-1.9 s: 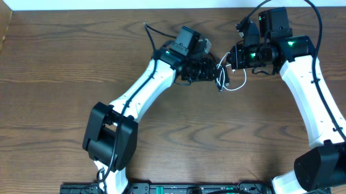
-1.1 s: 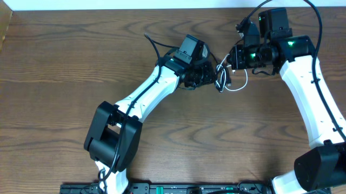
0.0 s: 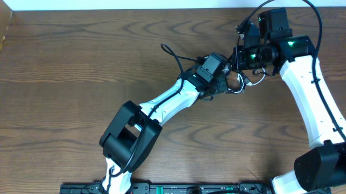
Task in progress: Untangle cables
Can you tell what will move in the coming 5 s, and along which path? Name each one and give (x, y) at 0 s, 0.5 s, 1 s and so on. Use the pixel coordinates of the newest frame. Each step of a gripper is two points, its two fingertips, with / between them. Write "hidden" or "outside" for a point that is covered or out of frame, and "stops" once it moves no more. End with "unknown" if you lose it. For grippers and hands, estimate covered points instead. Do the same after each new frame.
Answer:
white cable: (244, 80) (238, 77) (229, 85) (219, 83) (215, 82) (216, 82) (217, 81) (216, 78) (214, 76) stops
black USB cable: (236, 79) (231, 79) (221, 84) (217, 83) (215, 82) (215, 82) (217, 82) (216, 80) (213, 76) (210, 74) (208, 74)
thin black cable: (237, 71) (233, 72) (226, 74) (222, 72) (221, 72) (221, 72) (223, 73) (222, 71) (220, 69) (218, 68) (215, 67)
robot's left gripper: (220, 84)/(221, 84) (217, 81)/(218, 80) (223, 63)/(224, 64) (190, 77)/(198, 75) (194, 90)/(201, 87) (193, 93)/(199, 90) (197, 88)/(198, 87) (198, 84)/(199, 83) (202, 62)/(203, 62) (208, 60)/(209, 60) (209, 57)/(210, 56)
robot's right gripper: (228, 61)/(228, 61) (233, 58)/(243, 59) (228, 59)/(236, 60) (227, 59)/(235, 60) (227, 60)/(237, 60) (227, 60)/(237, 61) (227, 60)/(237, 61) (226, 61)/(236, 62) (219, 59)/(228, 59) (213, 60)/(223, 60) (211, 57)/(220, 58)

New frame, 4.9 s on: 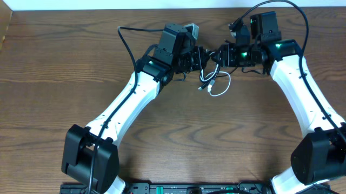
white cable: (215, 78) (210, 80) (214, 74) (217, 69) (216, 85) (216, 85) (216, 85) (216, 85) (215, 85) (208, 78) (214, 80)
black USB cable: (209, 73) (207, 74) (209, 69) (212, 67) (217, 82) (217, 82) (217, 82) (217, 82) (217, 83) (205, 73) (210, 75)
thin black cable: (216, 67) (212, 66) (212, 63) (214, 62) (218, 74) (217, 74) (217, 74) (217, 74) (217, 75) (214, 66) (216, 66)
robot's left gripper: (207, 57)/(208, 56) (215, 55)/(215, 55) (220, 49)/(220, 49) (208, 34)/(209, 33) (170, 20)/(170, 19) (180, 58)/(186, 54) (182, 65)/(195, 62) (189, 71)/(198, 70) (192, 75)/(193, 74) (205, 58)/(206, 58) (211, 56)/(212, 56)
robot's right gripper: (212, 58)/(221, 58) (209, 54)/(216, 56) (208, 61)/(215, 64) (212, 66)/(218, 69) (234, 86)/(241, 90) (233, 85)/(242, 88) (231, 85)/(241, 89) (231, 85)/(241, 89) (231, 84)/(240, 87) (222, 68)/(234, 69) (213, 69)/(225, 71)

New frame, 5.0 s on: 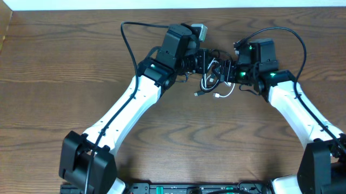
white cable: (214, 80) (216, 77) (209, 76) (208, 76) (209, 76) (209, 76) (210, 75) (212, 75) (210, 79) (210, 73) (207, 72)
black USB cable: (210, 75) (215, 71) (211, 71) (211, 71) (211, 71) (211, 71) (212, 71) (213, 71) (208, 71) (205, 67) (200, 68)
thin black cable: (216, 66) (218, 63) (211, 65) (211, 65) (212, 65) (212, 65) (213, 65) (215, 65) (214, 63) (210, 61) (204, 62)
robot's left gripper: (211, 56)/(212, 56) (209, 51)/(210, 51) (165, 30)/(166, 30) (183, 54)/(189, 53) (189, 75)/(197, 73) (190, 78)/(197, 75) (192, 79)/(195, 78) (197, 77)/(198, 76) (208, 60)/(209, 60) (208, 51)/(209, 51) (204, 47)/(205, 47)
robot's right gripper: (213, 69)/(225, 71) (214, 72)/(227, 77) (226, 78)/(238, 84) (226, 78)/(237, 83) (225, 78)/(237, 83) (225, 78)/(237, 83) (226, 75)/(238, 80) (222, 62)/(236, 64) (213, 65)/(226, 64) (212, 61)/(224, 62) (207, 58)/(216, 60)

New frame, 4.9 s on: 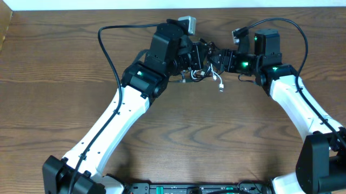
white cable: (208, 72) (205, 70) (204, 72) (210, 66) (203, 81) (207, 78) (221, 86) (226, 95) (229, 99) (223, 98) (223, 98)
black USB cable: (201, 67) (197, 68) (197, 69) (211, 72) (218, 75) (217, 78) (221, 83) (225, 89) (228, 94) stops
thin black cable: (204, 61) (201, 62) (201, 63) (215, 61) (219, 63) (220, 64) (224, 73) (227, 80) (229, 84) (228, 88) (229, 88)
robot's left gripper: (206, 48)/(206, 48) (203, 47)/(204, 47) (204, 48)/(205, 47) (207, 44)/(208, 44) (163, 21)/(164, 21) (138, 32)/(138, 32) (180, 52)/(183, 52) (189, 64)/(195, 64) (201, 70)/(208, 71) (208, 75)/(217, 76) (209, 79)/(219, 80)
robot's right gripper: (208, 58)/(216, 59) (209, 56)/(216, 58) (201, 56)/(211, 60) (207, 66)/(218, 72) (219, 73)/(229, 79) (219, 74)/(227, 77) (228, 74)/(247, 79) (233, 82)/(256, 86) (244, 88)/(270, 91) (241, 80)/(268, 85) (252, 76)/(275, 85)

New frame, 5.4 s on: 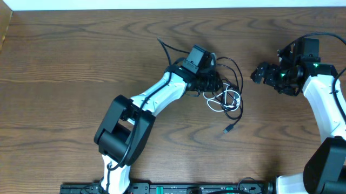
white cable: (223, 98) (215, 92) (213, 88) (206, 85) (193, 82) (180, 79) (184, 78) (194, 78) (206, 84) (192, 77) (162, 76)
black USB cable: (228, 97) (221, 91) (219, 86) (213, 83) (198, 83) (183, 84) (189, 82) (198, 84) (207, 89) (196, 78) (164, 78)
thin black cable: (229, 88) (222, 82) (219, 76) (212, 71) (197, 69) (182, 66) (186, 65) (186, 65) (184, 71) (169, 71) (147, 72)
robot's left gripper: (215, 85)/(222, 85) (218, 71)/(219, 71) (220, 54)/(221, 55) (217, 49)/(218, 49) (191, 36)/(192, 36) (192, 38)/(192, 38) (192, 37)/(193, 37) (177, 28)/(178, 28) (136, 35)/(137, 35) (115, 44)/(116, 44) (103, 43)/(104, 43)
robot's right gripper: (252, 75)/(274, 84) (236, 74)/(257, 79) (220, 67)/(236, 68) (213, 69)/(227, 71) (210, 76)/(224, 81) (207, 62)/(220, 59) (192, 73)/(205, 71) (211, 82)/(225, 84) (217, 90)/(230, 91) (233, 90)/(244, 91) (220, 83)/(234, 83)

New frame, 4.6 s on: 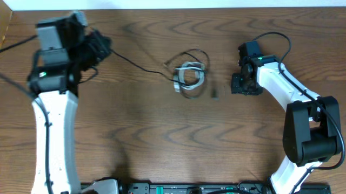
white cable: (189, 75) (155, 76) (148, 76) (177, 80) (184, 91) (184, 96) stops
black USB cable: (192, 75) (157, 79) (150, 79) (168, 76) (186, 88) (191, 95) (189, 95) (188, 94) (188, 95) stops
thin black cable: (165, 70) (142, 73) (141, 82) (177, 79) (196, 87) (187, 91) (177, 90) (175, 90) (172, 98) (175, 99) (177, 99)
robot's left gripper: (104, 40)/(105, 39) (110, 44)/(111, 43) (129, 68)/(130, 68) (210, 67)/(211, 67) (237, 63)/(243, 65) (167, 75)/(189, 73) (159, 51)/(186, 48) (157, 51)/(181, 42) (160, 71)/(180, 67) (180, 88)/(196, 91) (184, 91)/(193, 93)
robot's right gripper: (235, 90)/(246, 91) (214, 79)/(228, 79) (195, 76)/(208, 75) (232, 66)/(245, 69) (229, 66)/(244, 68) (233, 65)/(250, 68) (223, 67)/(240, 68) (202, 74)/(208, 65) (214, 64)/(228, 62) (235, 60)/(252, 63) (236, 61)/(253, 65)

